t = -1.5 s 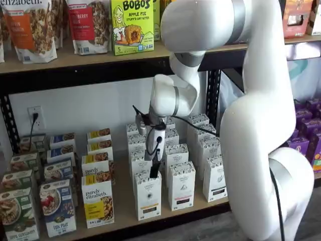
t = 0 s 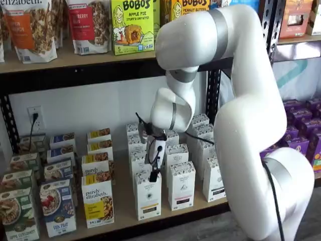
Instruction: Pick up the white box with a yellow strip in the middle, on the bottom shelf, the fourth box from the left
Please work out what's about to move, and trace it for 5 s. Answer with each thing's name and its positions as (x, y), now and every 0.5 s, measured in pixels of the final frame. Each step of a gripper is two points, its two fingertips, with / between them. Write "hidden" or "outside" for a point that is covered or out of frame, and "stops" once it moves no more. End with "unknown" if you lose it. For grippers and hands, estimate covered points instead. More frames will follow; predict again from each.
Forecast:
gripper: (153, 180)/(148, 164) (153, 179)/(148, 163) (155, 179)/(151, 164) (155, 181)/(151, 166) (155, 183)/(151, 168) (154, 186)/(150, 171) (153, 189)/(148, 174) (152, 189)/(148, 176) (152, 188)/(149, 176) (152, 186)/(149, 176) (153, 185)/(150, 176)

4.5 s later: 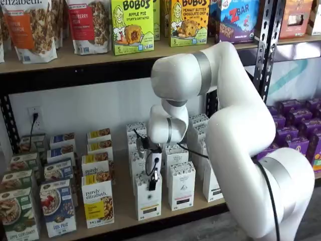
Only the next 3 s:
white box with yellow strip: (148, 195) (149, 195) (149, 197) (150, 202) (153, 205) (157, 208) (160, 210)
gripper: (152, 186)/(149, 176) (153, 185)/(150, 176) (153, 187)/(150, 178) (153, 191)/(151, 182) (155, 196)/(152, 186) (158, 200)/(155, 189) (166, 198)/(162, 188)

